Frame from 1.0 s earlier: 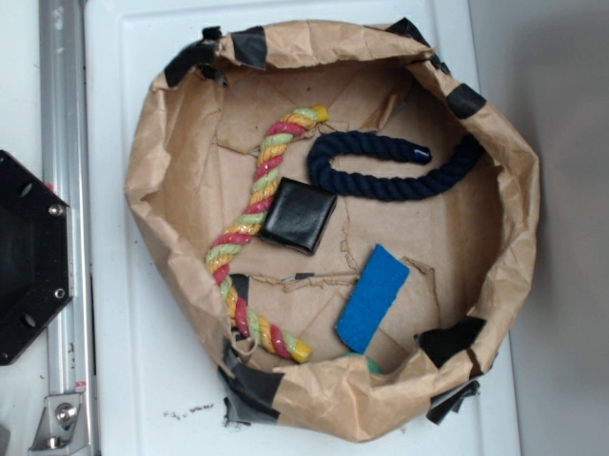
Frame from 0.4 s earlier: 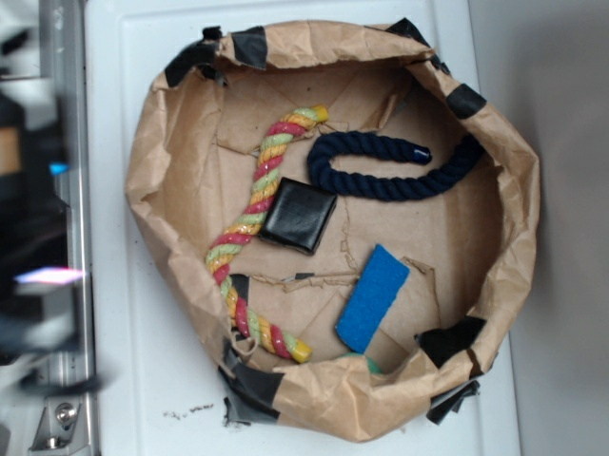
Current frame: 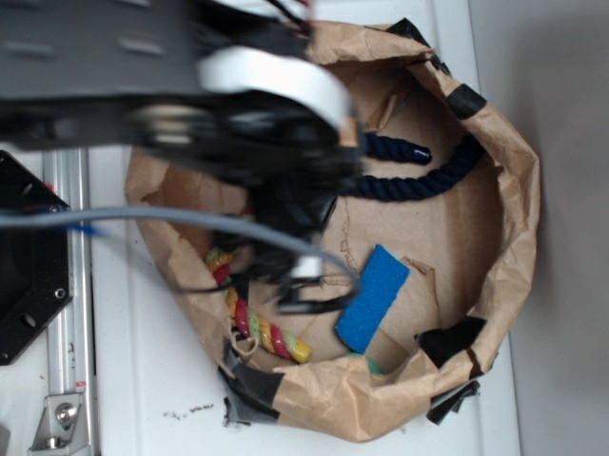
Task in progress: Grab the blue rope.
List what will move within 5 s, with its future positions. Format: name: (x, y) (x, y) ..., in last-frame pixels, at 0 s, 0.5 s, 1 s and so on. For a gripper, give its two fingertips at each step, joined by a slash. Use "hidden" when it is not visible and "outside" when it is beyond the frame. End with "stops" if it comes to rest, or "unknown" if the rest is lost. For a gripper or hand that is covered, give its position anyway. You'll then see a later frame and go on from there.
dark blue rope: (392, 171) (392, 171) (392, 171) (393, 176) (396, 201) (398, 222) (398, 222) (398, 223) (398, 226) (374, 214) (336, 194)
black square block: (298, 216) (298, 216) (298, 216) (297, 217) (292, 226) (286, 240) (286, 240) (286, 240) (286, 240) (285, 240) (281, 239)
blue sponge: (372, 298) (373, 298) (378, 299) (378, 300) (381, 301) hidden (386, 308) (388, 310) (388, 308) (368, 310) (333, 317)
multicolored rope: (255, 235) (255, 235) (255, 235) (255, 235) (255, 235) (255, 235) (255, 235) (255, 235) (253, 235) (248, 236) (242, 238)
black robot gripper: (252, 204)/(314, 214) (336, 170)/(400, 179) (373, 163)/(423, 171) (367, 157)/(419, 170) (357, 171)/(411, 195) (351, 256)/(408, 275) (333, 204)/(400, 223) (370, 217)/(429, 228) (420, 241)/(459, 252) (409, 226)/(435, 235) (375, 203)/(400, 211)

